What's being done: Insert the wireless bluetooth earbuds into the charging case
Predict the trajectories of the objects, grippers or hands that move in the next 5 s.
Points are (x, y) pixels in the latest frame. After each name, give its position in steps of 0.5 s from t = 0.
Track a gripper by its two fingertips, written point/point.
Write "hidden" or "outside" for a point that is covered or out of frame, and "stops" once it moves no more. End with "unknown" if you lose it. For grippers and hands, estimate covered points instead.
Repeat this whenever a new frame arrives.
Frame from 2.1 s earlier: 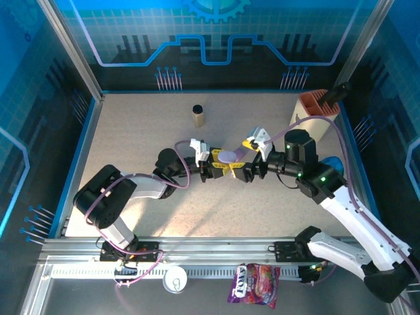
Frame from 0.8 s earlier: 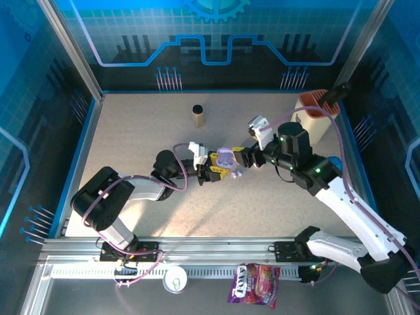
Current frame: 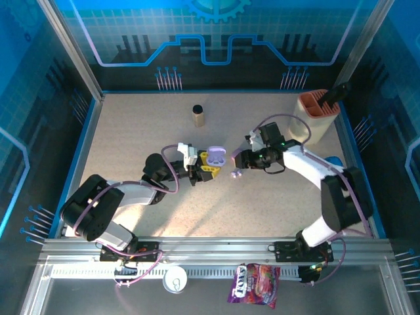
purple charging case: (216, 157) (216, 157) (216, 157) (216, 157) (217, 157) (217, 157) (215, 155) (214, 153) (213, 151) stops
robot's left gripper: (219, 159)/(220, 167) (219, 159)/(220, 167) (219, 159)/(220, 167) (219, 159)/(220, 167) (219, 159)/(220, 167) (220, 159)/(221, 167) (218, 155)/(220, 162) (216, 155)/(219, 162) (215, 151)/(219, 158) stops
robot's right gripper: (236, 164)/(245, 164) (225, 166)/(233, 165) (226, 173)/(235, 171) (227, 174)/(233, 173) (228, 176)/(233, 175) (232, 175)/(234, 174) (252, 166)/(254, 166) (255, 159)/(257, 159) (232, 146)/(235, 146) (217, 146)/(220, 146) (212, 148)/(215, 148)

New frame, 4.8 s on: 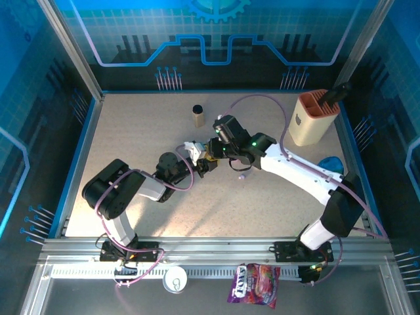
purple charging case: (211, 149) (211, 149) (213, 148) (213, 151) (213, 151) (213, 152) (211, 151) (203, 148) (185, 139) stops
purple earbud: hidden hidden (217, 151) (217, 154) (217, 154) (217, 155) (215, 154) (207, 150) (189, 141) stops
robot's left gripper: (216, 149)/(221, 155) (216, 148)/(221, 154) (215, 150)/(219, 156) (215, 153)/(219, 160) (215, 154)/(219, 161) (215, 154)/(218, 161) (215, 154)/(218, 161) (205, 150)/(209, 156) (186, 142)/(191, 145) stops
robot's right gripper: (213, 147)/(216, 147) (209, 148)/(216, 148) (231, 148)/(241, 149) (242, 170)/(250, 174) (238, 174)/(244, 177) (236, 172)/(241, 175) (233, 167)/(238, 170) (235, 160)/(244, 160) (234, 172)/(242, 168) (236, 176)/(243, 172) (236, 174)/(240, 172)

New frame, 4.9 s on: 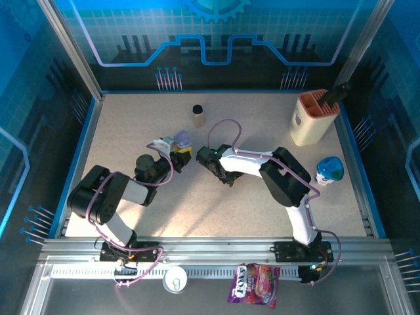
purple charging case: (183, 140) (184, 141) (194, 147) (200, 153) (203, 157) (203, 157) (203, 157) (204, 157) stops
purple earbud: (187, 142) (188, 144) (199, 150) hidden hidden hidden (207, 161) hidden hidden hidden hidden
robot's left gripper: (185, 144)/(190, 147) (186, 145)/(192, 148) (197, 150)/(201, 155) (206, 157)/(207, 164) (207, 160)/(208, 167) (207, 160)/(208, 167) (207, 160)/(208, 167) (207, 160)/(208, 167) (208, 155)/(210, 163) (211, 153)/(213, 161) (209, 151)/(212, 159)
robot's right gripper: (236, 175)/(240, 172) (238, 173)/(240, 171) (230, 159)/(232, 158) (210, 157)/(211, 157) (209, 159)/(209, 159) (207, 161)/(212, 158) (207, 151)/(215, 146) (203, 155)/(208, 151) (215, 148)/(222, 150) (210, 148)/(213, 153) (210, 150)/(211, 151)

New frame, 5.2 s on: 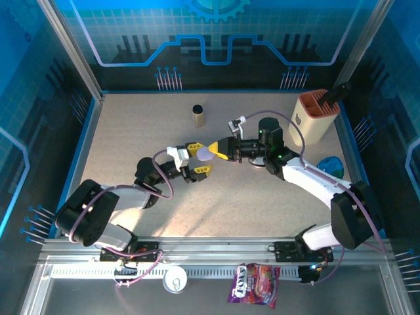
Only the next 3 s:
purple charging case: (205, 154) (226, 163) (230, 178) stops
robot's left gripper: (207, 148)/(212, 165) (201, 158)/(210, 180) (202, 167)/(208, 190) (189, 152)/(202, 172) (150, 146)/(172, 154) (138, 148)/(160, 148) (138, 146)/(160, 146)
robot's right gripper: (211, 150)/(211, 151) (231, 160)/(232, 161) (233, 174)/(235, 176) (236, 165)/(250, 171) (260, 148)/(283, 143) (269, 150)/(290, 147) (269, 147)/(291, 143)

